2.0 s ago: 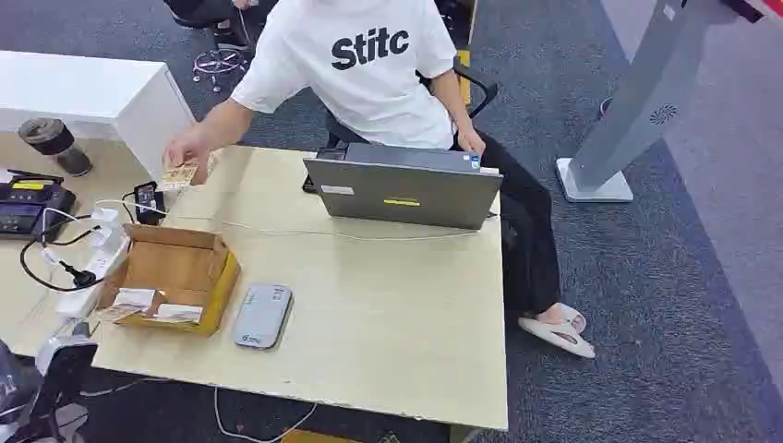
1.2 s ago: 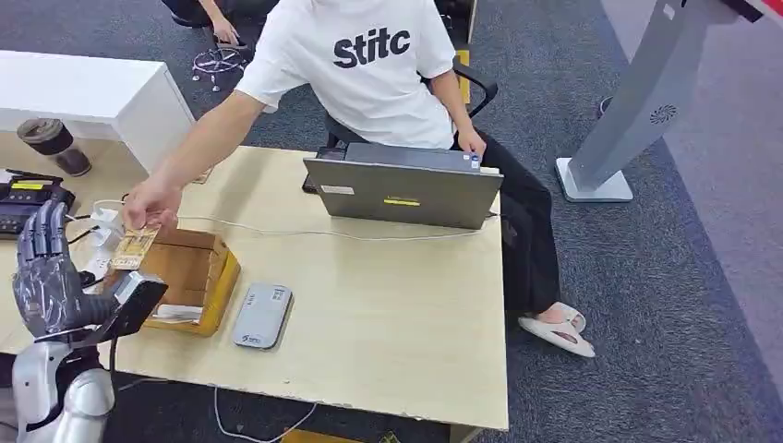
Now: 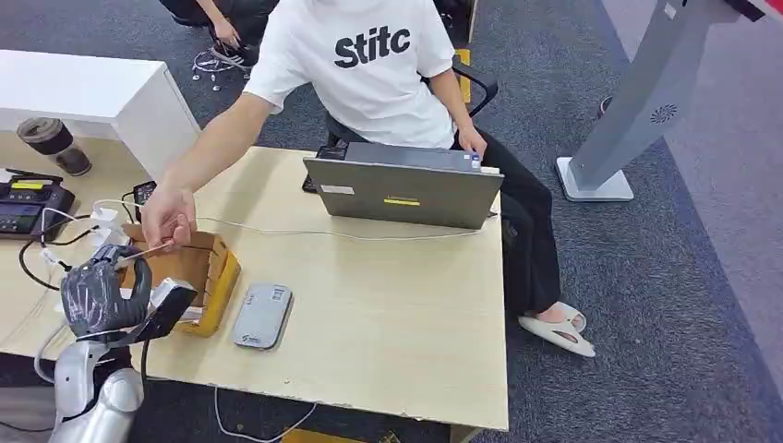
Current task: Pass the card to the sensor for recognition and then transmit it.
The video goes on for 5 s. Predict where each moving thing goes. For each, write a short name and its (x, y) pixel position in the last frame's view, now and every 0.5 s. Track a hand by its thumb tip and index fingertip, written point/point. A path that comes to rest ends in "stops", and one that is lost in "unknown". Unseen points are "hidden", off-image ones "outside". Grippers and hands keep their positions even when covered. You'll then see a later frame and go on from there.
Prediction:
yellow patterned card: (147, 252) (142, 268) (179, 263) (186, 261) (210, 259) (247, 262) (258, 270) (254, 281) (251, 285) stops
robot hand: (139, 261)/(127, 250) (138, 277)/(130, 266) (175, 272)/(170, 259) (180, 269)/(176, 257) (206, 265)/(202, 253) (244, 265)/(242, 252) (256, 272)/(254, 259) (253, 285)/(253, 270) (251, 290)/(253, 275) (246, 290)/(247, 274) (245, 290)/(246, 274)
human hand on the left: (179, 239)/(158, 250) (191, 221)/(157, 231) (185, 219)/(160, 226) (204, 210)/(191, 219) (235, 220)/(223, 227) (264, 231)/(253, 242) (274, 235)/(264, 247) stops
human hand on the right: (471, 153)/(481, 163) (477, 166)/(488, 175) stops

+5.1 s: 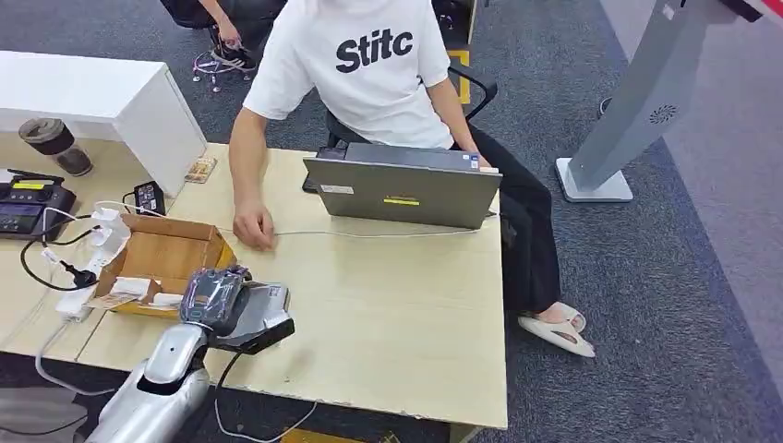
yellow patterned card: (246, 285) (241, 267) (230, 223) (222, 194) (215, 174) (229, 175) (209, 169) (201, 166) hidden hidden (202, 165)
robot hand: (245, 290)/(246, 274) (240, 272)/(240, 258) (228, 228)/(225, 213) (212, 207)/(206, 184) (192, 202)/(184, 167) (174, 214)/(131, 147) (165, 232)/(110, 167) (152, 290)/(60, 238) (143, 335)/(39, 292) (143, 326)/(64, 271) (142, 317)/(88, 250)
human hand on the left: (272, 235)/(263, 247) (273, 234)/(265, 247) (248, 210)/(243, 226) (226, 184)/(217, 200) (220, 168)/(199, 181) (221, 164)/(213, 171) (209, 165)/(201, 177) (204, 175)/(193, 185) (213, 181)/(203, 193) (243, 211)/(225, 226) (273, 240)/(248, 259)

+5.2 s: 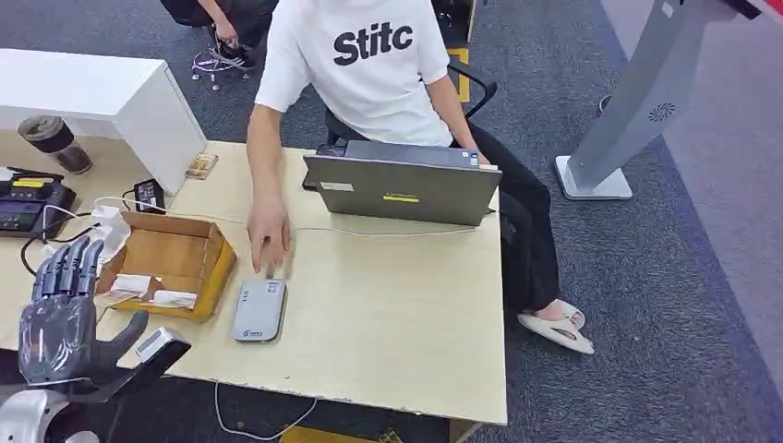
beige patterned card: (165, 305) (165, 305) hidden hidden hidden hidden (184, 291) stops
yellow cardboard box: (165, 267) (165, 267) (165, 267) (166, 266) (166, 265) (170, 259) (177, 252) stops
robot hand: (142, 313)/(98, 241) (150, 309)/(114, 235) (148, 298)/(121, 224) (151, 286)/(129, 227) (155, 284)/(133, 227) (161, 275)/(133, 215) (155, 266)/(128, 197) (136, 276)/(114, 203) (120, 299)/(105, 225) (98, 330)/(80, 255) (99, 332)/(81, 258)
human hand on the left: (285, 252)/(257, 272) (242, 215)/(220, 222) (218, 210)/(189, 213) (214, 220)/(180, 222) (214, 221)/(182, 221) (218, 213)/(187, 215) (223, 204)/(194, 207) (215, 196)/(200, 212) (204, 271)/(186, 282) (193, 286)/(172, 296) (205, 244)/(177, 253)

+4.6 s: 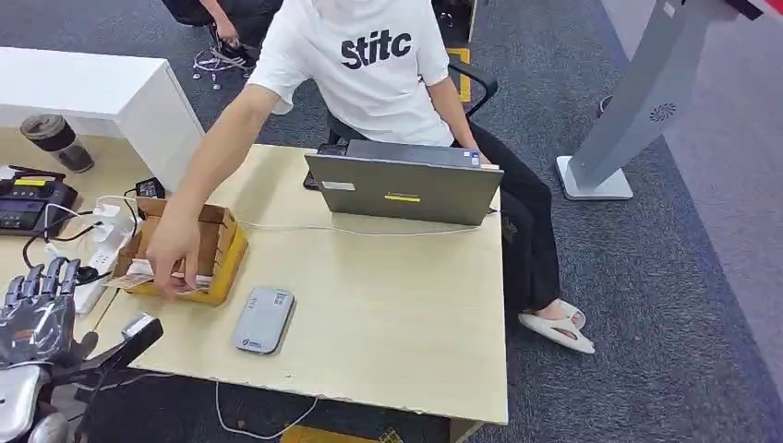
robot hand: (93, 337)/(75, 261) (101, 331)/(83, 258) (109, 326)/(93, 255) (116, 323)/(100, 254) (119, 323)/(103, 255) (120, 323)/(104, 255) (124, 322)/(109, 253) (147, 314)/(134, 245) (169, 306)/(160, 237) (187, 300)/(182, 231) (188, 300)/(190, 231)
human hand on the left: (191, 285)/(169, 295) (209, 234)/(180, 242) (220, 205)/(186, 211) (217, 208)/(184, 212) stops

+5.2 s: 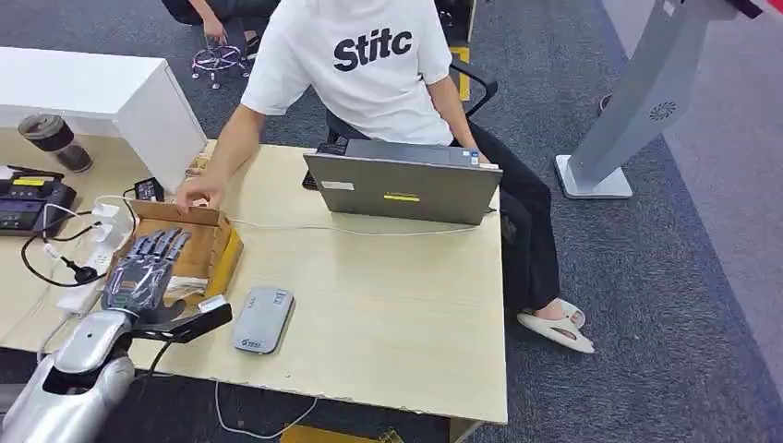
beige patterned card: (175, 292) (175, 292) (175, 291) (174, 285) (174, 281) (170, 261) (158, 224) (136, 175) (150, 137) (203, 159) (199, 165)
robot hand: (182, 302)/(186, 233) (169, 306)/(175, 236) (170, 296)/(179, 263) (170, 290)/(172, 271) (169, 286)/(170, 268) (161, 266)/(159, 247) (146, 230)/(140, 211) (125, 189)/(113, 161) (111, 167)/(75, 102) (116, 176)/(66, 97) (117, 178)/(61, 100)
human hand on the left: (213, 209)/(184, 212) (213, 209)/(184, 212) (213, 209)/(184, 213) (214, 203)/(185, 217) (219, 193)/(188, 215) (201, 202)/(170, 213) (158, 213)/(136, 215) (146, 171)/(122, 178) (159, 129)/(136, 140) (216, 148)/(203, 154) (214, 164)/(200, 172)
human hand on the right: (480, 168)/(492, 177) (480, 168)/(492, 177) (480, 168)/(492, 177) (489, 181)/(504, 191) (493, 184)/(509, 193) (492, 184)/(507, 192) (492, 184)/(507, 192) (492, 184)/(507, 192) (493, 184)/(508, 192) (494, 185)/(510, 194) (496, 194)/(515, 204)
bystander's hand: (225, 34)/(221, 44) (234, 27)/(229, 35) (231, 26)/(228, 35) (237, 23)/(233, 33) stops

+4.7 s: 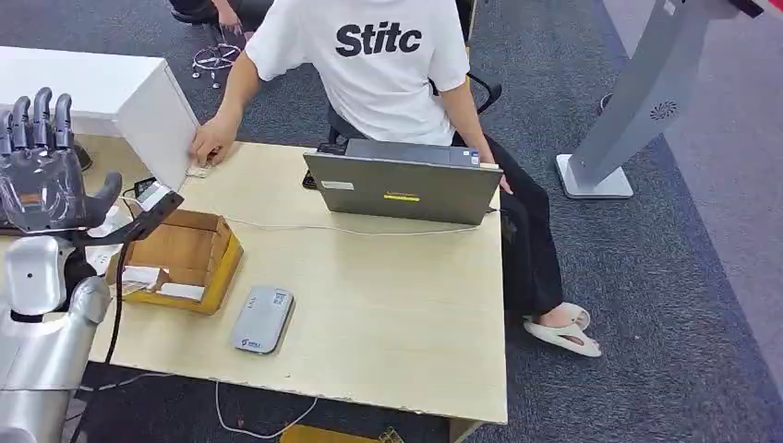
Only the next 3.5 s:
robot hand: (116, 176)/(65, 97) (117, 180)/(59, 102) (105, 258)/(17, 243) (99, 290)/(0, 305) (96, 314)/(0, 345) (75, 351)/(0, 395) (49, 379)/(0, 428) outside
human hand on the left: (217, 159)/(201, 164) (213, 168)/(199, 177) (367, 145)/(366, 149) (428, 142)/(435, 150) (428, 147)/(436, 158) (420, 140)/(432, 145) (390, 130)/(403, 132) (313, 130)/(312, 147)
human hand on the right: (494, 186)/(510, 195) (498, 199)/(517, 210) (489, 195)/(501, 209) (486, 193)/(496, 207) (487, 192)/(497, 207) (487, 192)/(496, 207) (486, 189)/(495, 205) (482, 179)/(492, 192)

